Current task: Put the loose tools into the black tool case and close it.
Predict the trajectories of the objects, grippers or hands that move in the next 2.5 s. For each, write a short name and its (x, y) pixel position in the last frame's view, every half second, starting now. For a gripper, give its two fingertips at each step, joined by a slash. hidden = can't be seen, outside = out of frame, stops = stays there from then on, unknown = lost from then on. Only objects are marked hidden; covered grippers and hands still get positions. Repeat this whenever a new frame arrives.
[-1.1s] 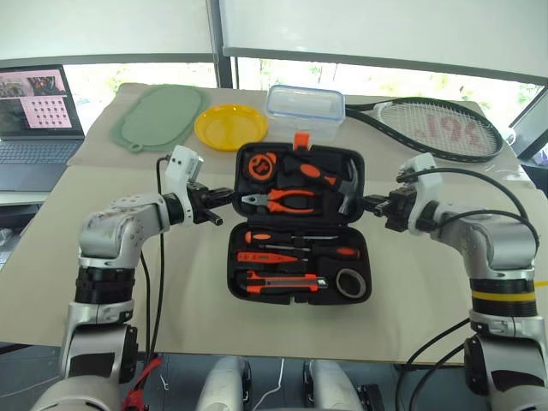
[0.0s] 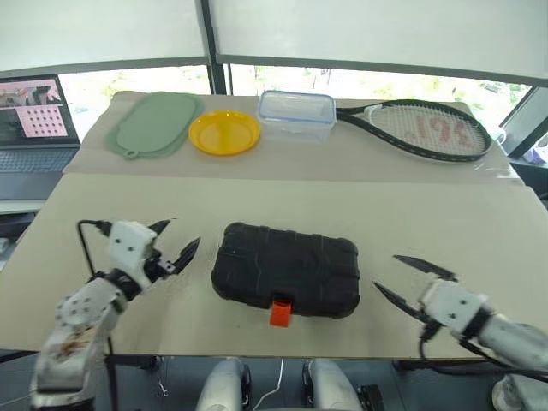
black tool case: (286, 271) (294, 273) (298, 257) (300, 255) (297, 255) (294, 253)
left gripper: (172, 219)/(200, 237) (199, 212)/(205, 221) (241, 235)/(239, 239) (266, 252)/(264, 255) (284, 254)/(283, 257) (290, 250)/(289, 253)
right gripper: (393, 256)/(373, 282) (360, 351)/(359, 356) (344, 273)/(343, 277) (344, 283)/(344, 286) (334, 289)/(334, 292) (322, 280)/(321, 283)

